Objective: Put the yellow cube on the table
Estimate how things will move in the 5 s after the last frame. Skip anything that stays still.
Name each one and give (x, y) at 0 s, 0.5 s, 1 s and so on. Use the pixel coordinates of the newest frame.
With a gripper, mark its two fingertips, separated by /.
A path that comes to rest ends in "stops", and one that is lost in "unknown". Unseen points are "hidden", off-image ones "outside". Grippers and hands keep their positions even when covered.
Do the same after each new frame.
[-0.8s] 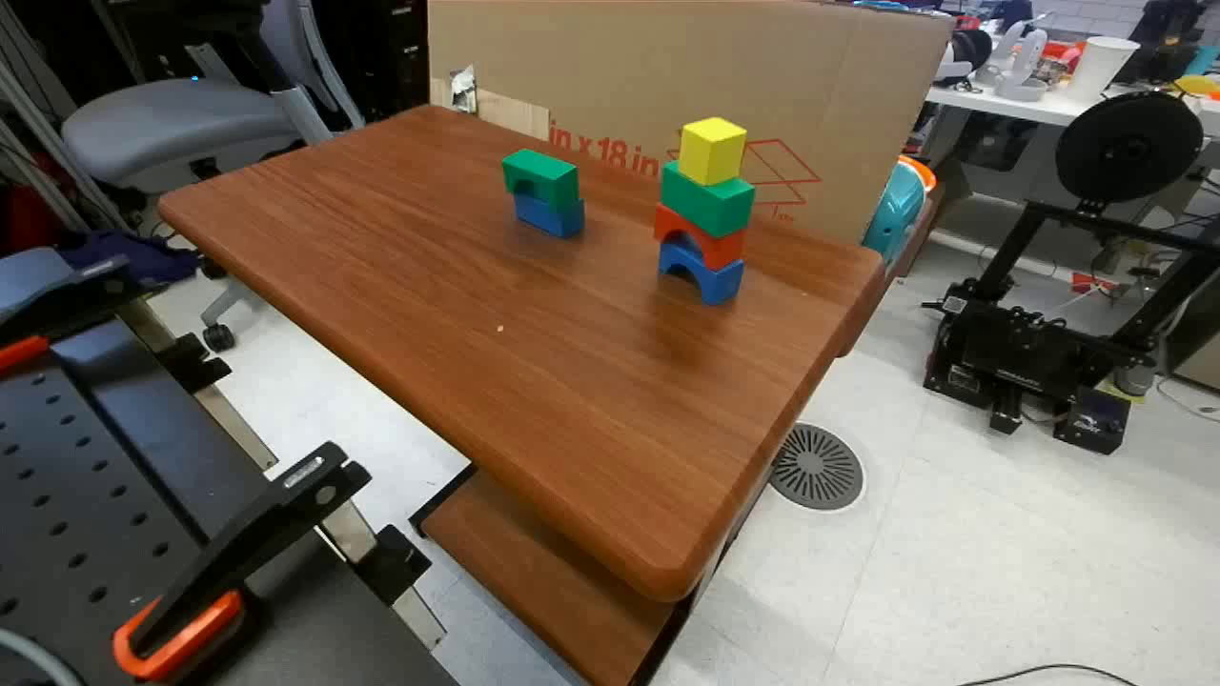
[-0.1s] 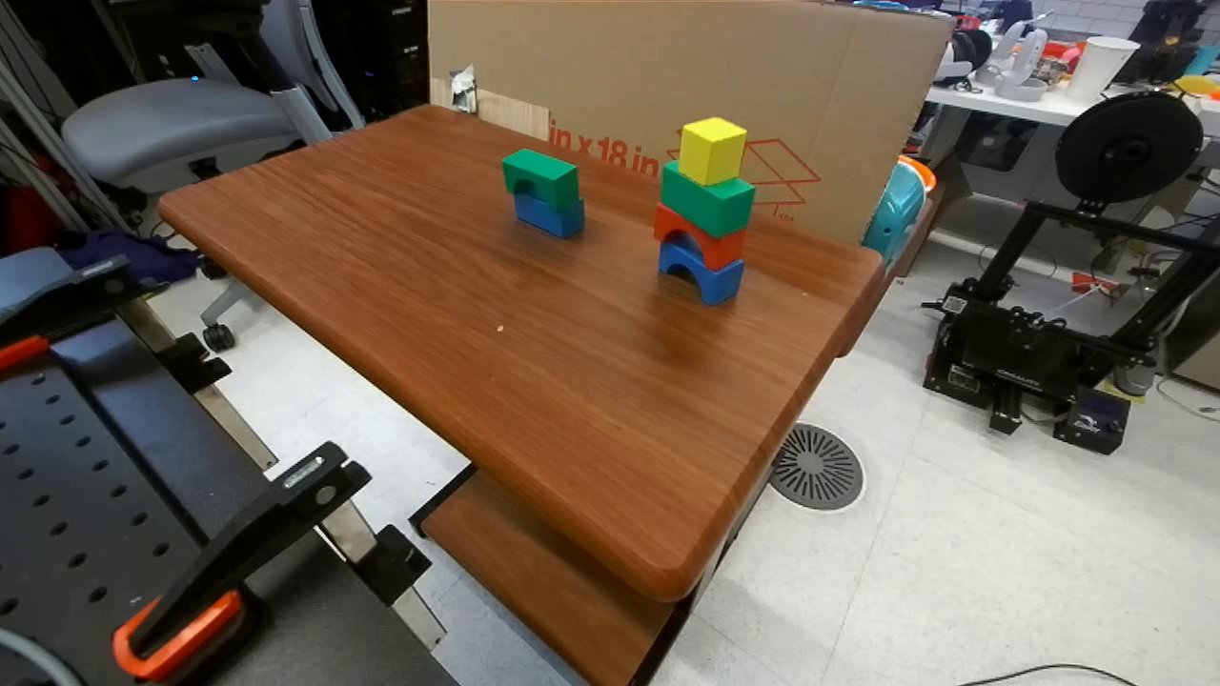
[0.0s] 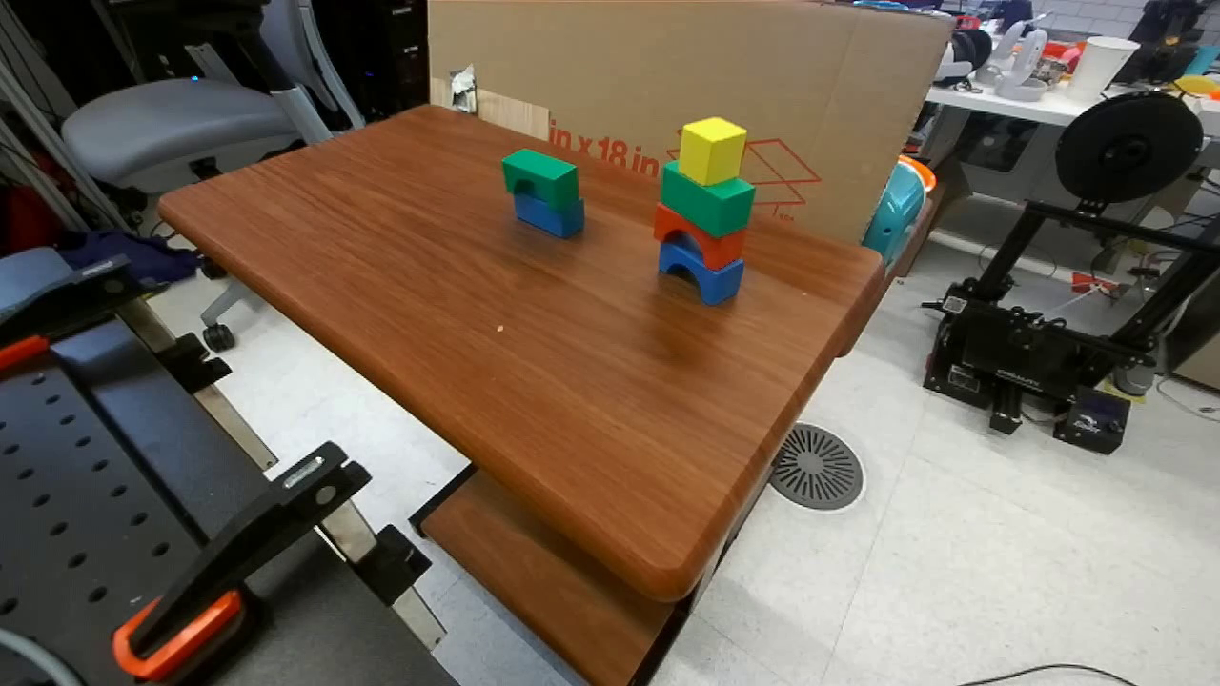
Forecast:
yellow cube: (711, 151) (711, 151) (711, 151) (711, 151) (711, 151) (711, 151) (711, 151) (711, 151) (711, 151) (710, 147) (698, 129)
gripper: outside outside outside outside outside (712, 69)/(598, 37) (746, 119)/(643, 82) (747, 139)/(653, 103) (734, 160)/(651, 126) (707, 168)/(673, 153) (709, 146)/(678, 133)

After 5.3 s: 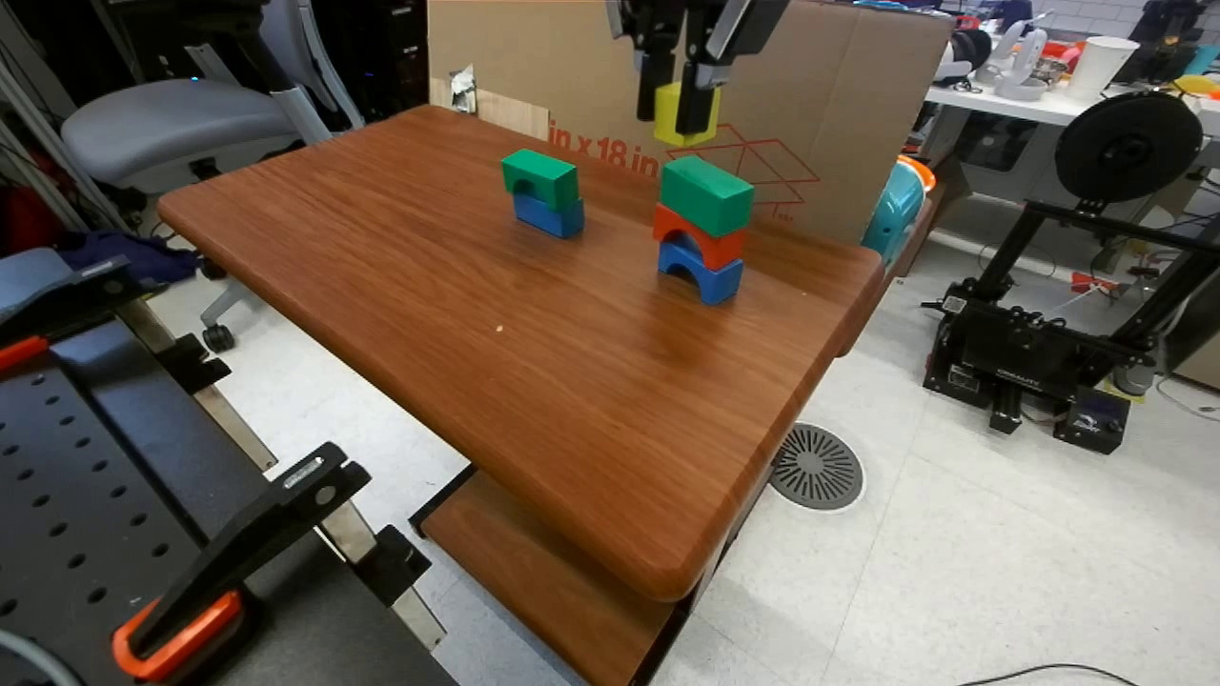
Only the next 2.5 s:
yellow cube: (686, 114) (599, 195) (533, 237) (510, 261) (501, 282) (496, 295)
gripper: (685, 134)/(653, 123) (601, 216)/(568, 206) (530, 254)/(499, 244) (500, 311)/(471, 299) (510, 314)/(462, 297) (557, 197)/(462, 175)

